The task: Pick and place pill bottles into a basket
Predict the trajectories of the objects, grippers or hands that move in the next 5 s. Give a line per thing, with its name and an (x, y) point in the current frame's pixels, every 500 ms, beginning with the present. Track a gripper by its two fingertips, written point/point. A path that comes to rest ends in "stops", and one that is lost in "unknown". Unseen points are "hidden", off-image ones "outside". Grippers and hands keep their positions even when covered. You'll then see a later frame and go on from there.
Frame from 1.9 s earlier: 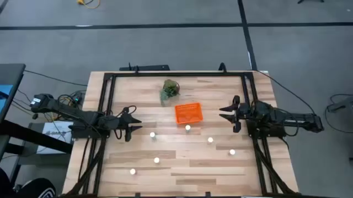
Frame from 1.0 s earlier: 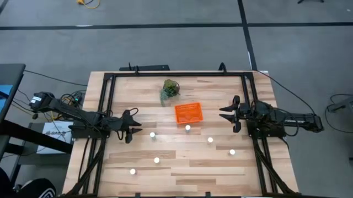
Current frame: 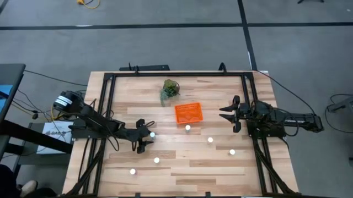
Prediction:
white-capped pill bottle: (153, 136) (153, 136) (153, 136) (152, 134) (153, 131) (167, 118) (181, 110) (181, 113) stops
robot's left gripper: (154, 134)/(154, 142) (155, 131)/(155, 138) (156, 131)/(156, 138) (155, 131)/(156, 136) (158, 128)/(158, 133) (172, 114)/(173, 119) (186, 108)/(187, 111) (185, 111)/(185, 115) (184, 110)/(185, 115) (185, 112)/(185, 120) (184, 125)/(184, 132)

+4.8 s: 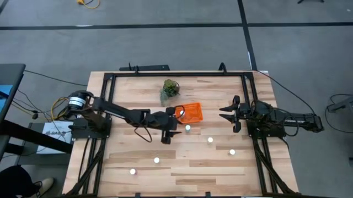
white-capped pill bottle: (188, 129) (188, 129) (188, 129) (188, 129) (189, 129) (189, 129) (189, 129) (189, 123) (189, 106) stops
robot's left gripper: (183, 124)/(182, 131) (188, 125)/(187, 133) (188, 122)/(188, 129) (188, 124)/(187, 131) (188, 125)/(187, 132) (190, 127)/(189, 134) (192, 127)/(191, 132) (193, 119)/(193, 123) (191, 103)/(192, 107) (191, 104)/(192, 108) (189, 105)/(190, 112)

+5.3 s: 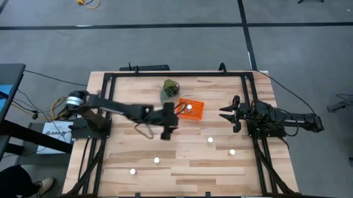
white-capped pill bottle: (157, 161) hidden hidden hidden hidden hidden (189, 114) (192, 111) (195, 107) stops
robot's left gripper: (179, 119)/(178, 127) (155, 151)/(155, 159) (153, 154)/(153, 162) (158, 155)/(157, 163) (159, 158)/(158, 163) (163, 150)/(163, 154) (188, 113)/(189, 117) (190, 104)/(191, 108) (197, 104)/(198, 107) stops

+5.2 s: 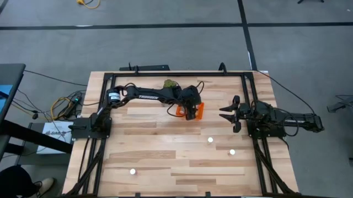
white-capped pill bottle: (133, 172) (133, 172) hidden hidden (133, 172) hidden hidden hidden hidden (186, 107) hidden
robot's left gripper: (197, 103)/(198, 109) (191, 109)/(191, 117) (154, 147)/(155, 155) (134, 164)/(136, 172) (132, 167)/(133, 175) (133, 168)/(134, 176) (135, 168)/(136, 173) (155, 149)/(156, 152) (181, 114)/(181, 117) (187, 108)/(188, 111) (188, 109)/(188, 112)

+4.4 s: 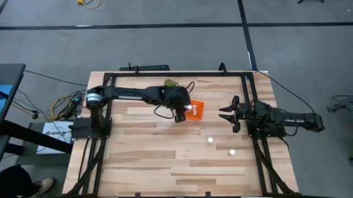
robot's left gripper: (186, 107)/(187, 110) (188, 109)/(188, 112) (188, 110)/(189, 113) (186, 110)/(187, 113) (187, 109)/(187, 115) (185, 116)/(183, 124) (144, 122)/(141, 130) (128, 125)/(125, 133) (129, 127)/(126, 135) (132, 127)/(130, 135) (136, 123)/(134, 130)

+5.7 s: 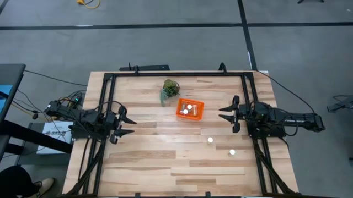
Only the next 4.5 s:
robot's right gripper: (219, 115)/(219, 110) (224, 109)/(223, 105) (223, 107)/(222, 103) (216, 127)/(216, 121) (213, 141)/(214, 135) (210, 144)/(211, 137) (209, 141)/(210, 136) (202, 123)/(203, 119) (198, 111)/(199, 107) (199, 110)/(200, 105)

